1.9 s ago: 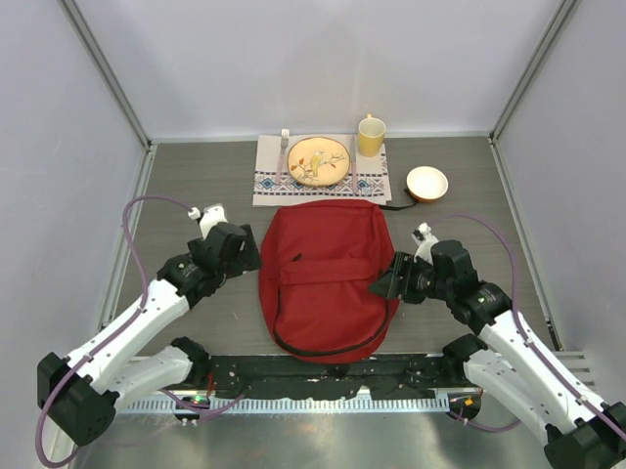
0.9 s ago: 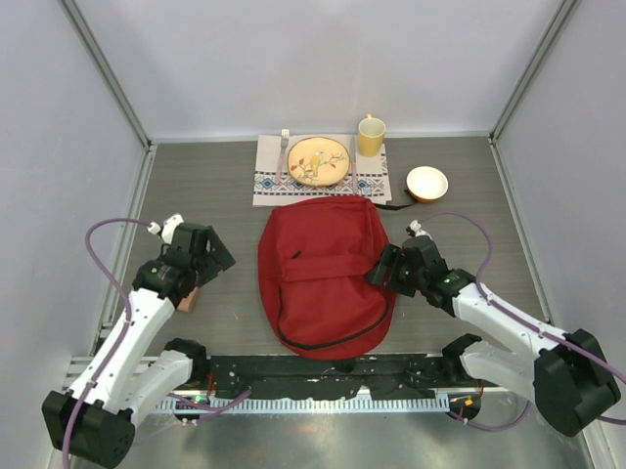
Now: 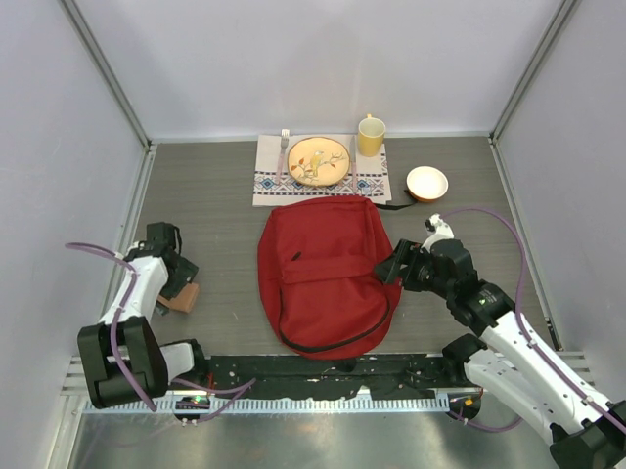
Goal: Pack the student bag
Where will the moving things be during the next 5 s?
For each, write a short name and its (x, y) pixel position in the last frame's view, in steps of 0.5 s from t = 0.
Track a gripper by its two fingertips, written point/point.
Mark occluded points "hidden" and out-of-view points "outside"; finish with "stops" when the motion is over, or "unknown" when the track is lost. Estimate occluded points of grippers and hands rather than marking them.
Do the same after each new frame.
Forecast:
brown leather wallet: (180, 295) (180, 295) (190, 288) (209, 283) (225, 278) stops
robot's left gripper: (168, 311)/(188, 284) (171, 310)/(191, 283) (182, 302)/(200, 278) (204, 297)/(221, 273) (215, 291)/(238, 270) (201, 291)/(225, 270) (202, 286)/(224, 262) (191, 282)/(211, 256) (176, 287)/(194, 258) (180, 298)/(199, 270) (189, 290)/(207, 262)

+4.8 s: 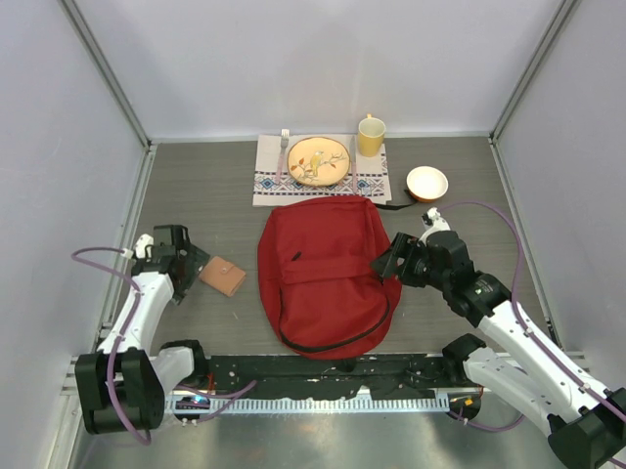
robot's left gripper: (186, 293)/(204, 265) (202, 286)/(222, 260) (204, 277)/(225, 253) (205, 283)/(227, 260) (206, 285)/(229, 264) (208, 284)/(232, 263) (206, 283)/(231, 262) (207, 286)/(232, 265) (210, 285)/(235, 265) (215, 285)/(238, 265) (217, 276)/(241, 255)

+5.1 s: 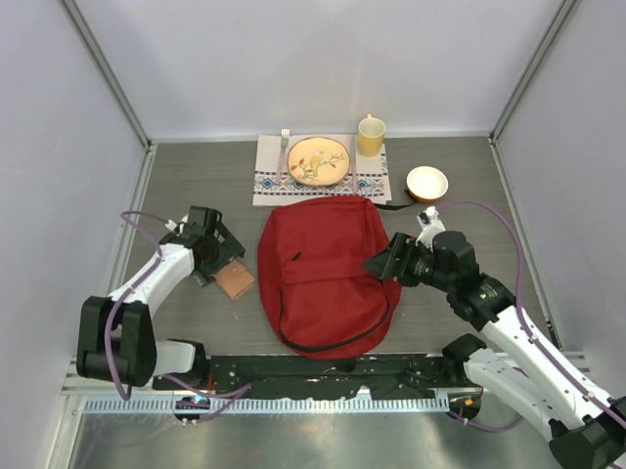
robot's left gripper: (217, 279)/(241, 257) (215, 283)/(241, 263) (219, 278)/(239, 261) (218, 275)/(242, 256) (211, 251)/(240, 239) (225, 266)/(252, 254) (214, 287)/(241, 269) (207, 288)/(233, 268) (214, 282)/(236, 261) (218, 277)/(239, 257) (214, 286)/(235, 266)
robot's right gripper: (364, 263)/(381, 268) (364, 265)/(382, 270) (364, 265)/(381, 271) (363, 268)/(381, 274) (355, 273)/(371, 276) (307, 313)/(324, 310) (243, 320)/(261, 316) (236, 306)/(254, 305) (233, 296)/(251, 298) (234, 295)/(250, 296) (239, 294)/(249, 294)

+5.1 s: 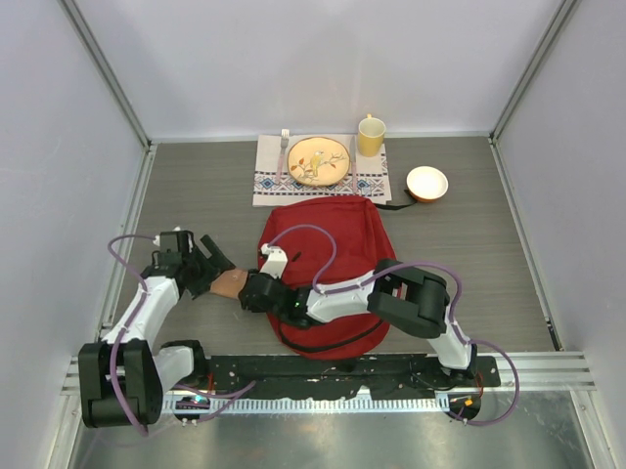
brown leather wallet: (232, 284) (229, 282) (238, 280) (263, 265) (306, 278) (300, 277) (291, 269) (292, 262) stops
robot's left gripper: (213, 287)/(234, 267) (211, 294)/(233, 273) (205, 275)/(227, 253) (213, 258)/(232, 237) (260, 269)/(273, 252) (269, 266)/(279, 250) (280, 262)/(285, 245) (285, 260)/(285, 245) (289, 258)/(288, 248) (289, 253)/(289, 251) (289, 251)/(289, 250)
robot's right gripper: (239, 294)/(248, 294) (238, 286)/(239, 286) (242, 284)/(242, 284) (276, 267)/(276, 267) (321, 287)/(321, 287) (314, 284)/(314, 284) (306, 277)/(306, 277) (308, 269)/(308, 269) (306, 268)/(306, 268) (309, 272)/(315, 270) (325, 265)/(341, 265)

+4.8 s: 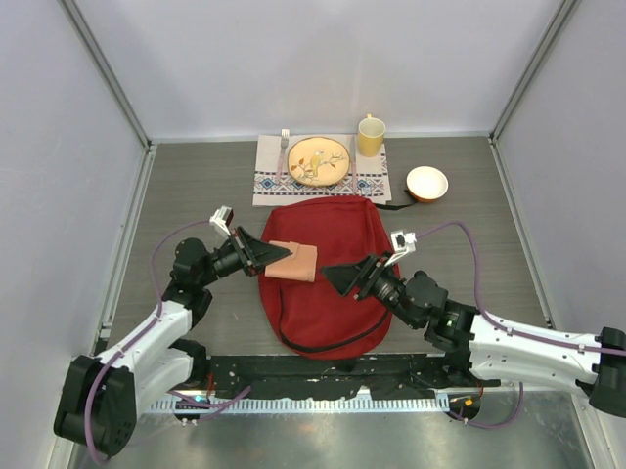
brown leather wallet: (291, 261) (294, 252) (299, 247) (307, 249) (304, 245) (312, 242) (330, 239) (348, 236) (381, 241) (397, 247) (403, 249)
robot's left gripper: (288, 253)/(288, 251) (292, 248)/(293, 247) (294, 237)/(294, 236) (301, 240)/(301, 239) (293, 236)/(294, 235) (295, 237)/(296, 236) (297, 237)/(298, 236) (289, 251)/(301, 240) (283, 233)/(314, 230) (289, 216)/(323, 224) (288, 220)/(318, 237)
robot's right gripper: (323, 266)/(337, 265) (313, 265)/(327, 266) (306, 262)/(316, 266) (305, 252)/(306, 260) (311, 251)/(312, 255) (312, 249)/(313, 255) (306, 248)/(307, 252) (324, 245)/(324, 246) (383, 249)/(384, 249) (397, 255)/(397, 256) (400, 257)/(401, 258)

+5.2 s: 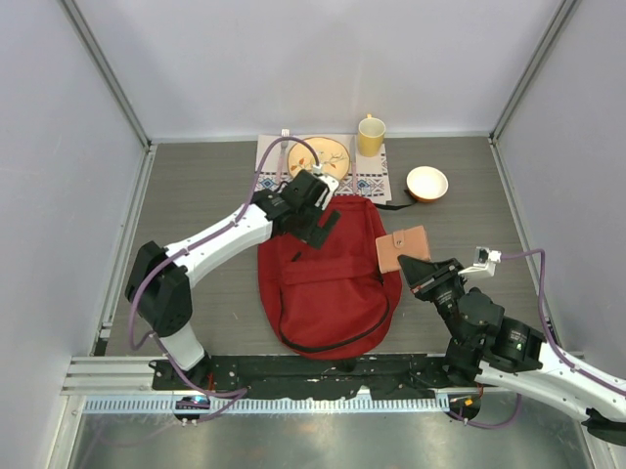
brown leather wallet: (403, 249) (404, 249) (405, 249) (404, 250) (403, 252) (402, 253) (402, 253) (402, 254) (396, 258) (369, 267) (336, 277)
robot's left gripper: (291, 222)/(320, 240) (297, 237)/(322, 257) (300, 246)/(324, 267) (302, 222)/(327, 245) (305, 232)/(327, 256) (310, 244)/(330, 268) (310, 249)/(331, 274) (317, 254)/(328, 266) (320, 258)/(320, 258) (325, 250)/(325, 250) (327, 250)/(327, 250)
robot's right gripper: (400, 257)/(401, 258) (402, 257)/(403, 257) (401, 258)/(402, 258) (401, 258)/(401, 259) (401, 259)/(401, 260) (400, 261)/(400, 261) (399, 261)/(400, 262) (400, 262)/(400, 263) (398, 264)/(399, 265) (367, 279)/(368, 280) (337, 279)/(338, 280)

